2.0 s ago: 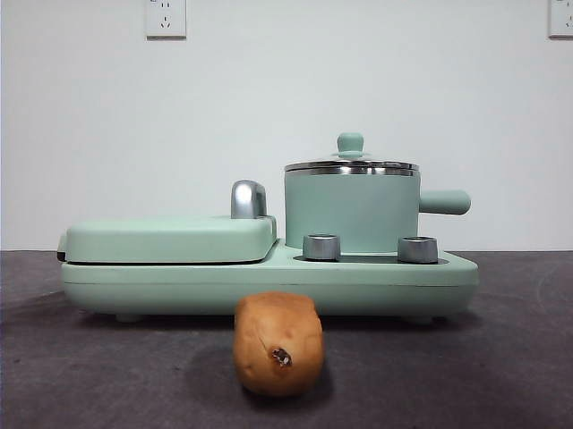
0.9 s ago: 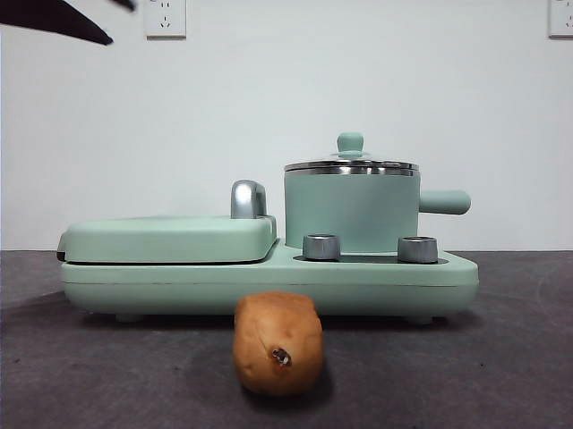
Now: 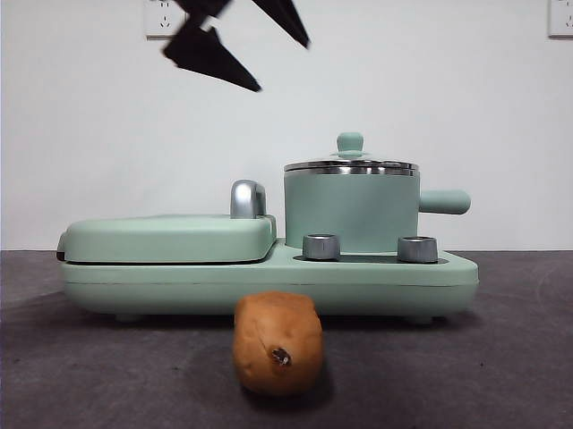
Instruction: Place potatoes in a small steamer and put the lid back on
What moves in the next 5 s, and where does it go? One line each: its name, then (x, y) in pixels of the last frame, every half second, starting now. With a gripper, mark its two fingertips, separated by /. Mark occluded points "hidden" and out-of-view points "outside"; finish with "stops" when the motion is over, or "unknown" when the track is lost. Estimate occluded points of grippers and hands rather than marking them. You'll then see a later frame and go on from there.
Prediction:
glass lid with green knob: (352, 158) (352, 158) (352, 158) (353, 158) (353, 155) (285, 48) (209, 18) (187, 18) (184, 18) stops
brown potato: (278, 343) (278, 343) (278, 343) (278, 343) (278, 343) (278, 343) (278, 343) (278, 343) (278, 344) (281, 332) (298, 252)
left gripper: (261, 90)/(308, 48) (323, 130)/(374, 114) (334, 148)/(384, 134) (339, 150)/(372, 143) (339, 146)/(364, 140) (274, 28)/(303, 24) outside outside outside outside outside
right gripper: outside outside outside outside outside outside (306, 46)/(402, 110) (233, 237)/(351, 263) (212, 328)/(331, 336) (231, 331)/(321, 321) (255, 253)/(335, 238)

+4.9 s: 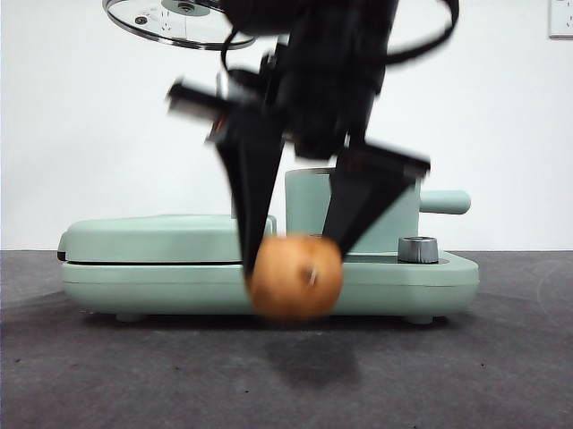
glass lid with green knob: (182, 19) (182, 19) (182, 20) (183, 20) (184, 20) (193, 16) (217, 11) (276, 23) (338, 86) (353, 128) (357, 152)
brown potato: (295, 278) (312, 150) (350, 130) (362, 171) hidden hidden hidden hidden hidden hidden hidden
left gripper: outside outside outside outside outside outside outside (269, 5)/(300, 2) (323, 70)/(350, 62) (340, 116)/(366, 109) (344, 144)/(369, 138)
right gripper: (249, 280)/(333, 262) (277, 147)/(345, 143) (325, 128)/(377, 125) (338, 170)/(384, 167) (331, 178)/(377, 177) (340, 106)/(392, 117) (385, 28)/(446, 48) outside outside outside outside

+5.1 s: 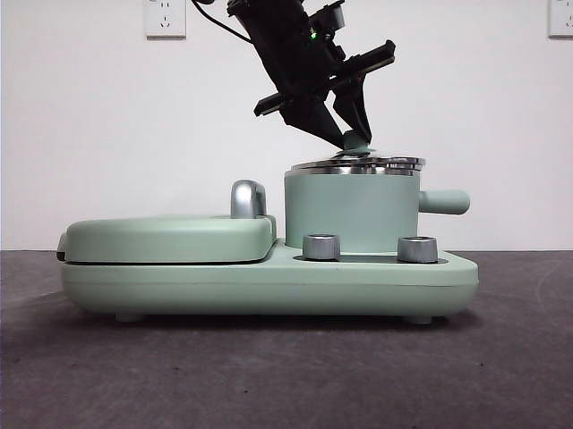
glass lid with green knob: (357, 156) (353, 159) (352, 158) (346, 138) (348, 153) (352, 155) stops
left gripper: (345, 149)/(370, 143) (341, 151)/(365, 146) (340, 151)/(365, 146) (334, 127)/(359, 121) (336, 145)/(362, 139) (338, 148)/(364, 143) (341, 150)/(366, 145) (328, 120)/(359, 113) (252, 16)/(298, 0) (110, 21)/(143, 0) outside

